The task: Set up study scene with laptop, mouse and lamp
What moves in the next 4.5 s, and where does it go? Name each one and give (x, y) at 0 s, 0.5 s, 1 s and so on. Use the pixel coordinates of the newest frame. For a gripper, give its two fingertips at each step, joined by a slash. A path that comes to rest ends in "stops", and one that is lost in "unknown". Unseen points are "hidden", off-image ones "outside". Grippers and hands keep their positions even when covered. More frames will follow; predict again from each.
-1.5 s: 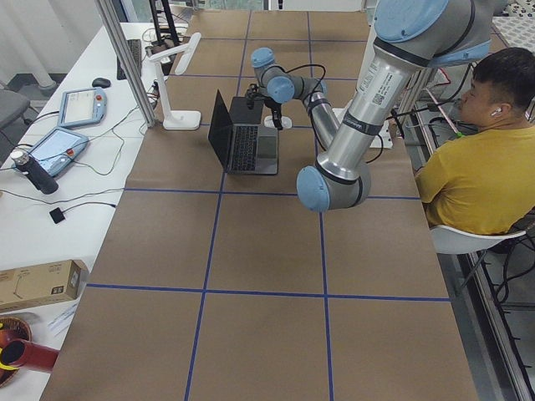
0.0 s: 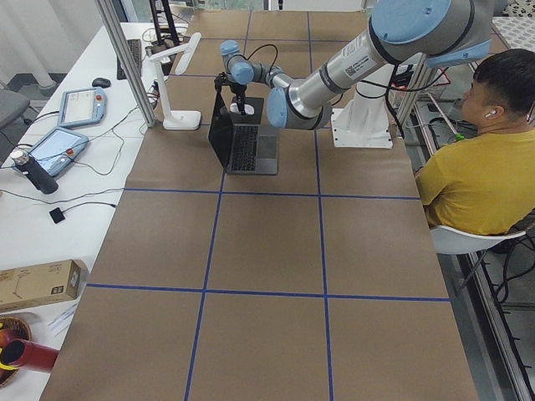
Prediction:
robot's left gripper: (244, 116)/(245, 108) (248, 114)/(250, 102) (249, 109)/(251, 97) (255, 122)/(257, 108) (254, 156)/(261, 140) (247, 209)/(258, 189) (269, 267)/(279, 240) (273, 279)/(281, 251) stops

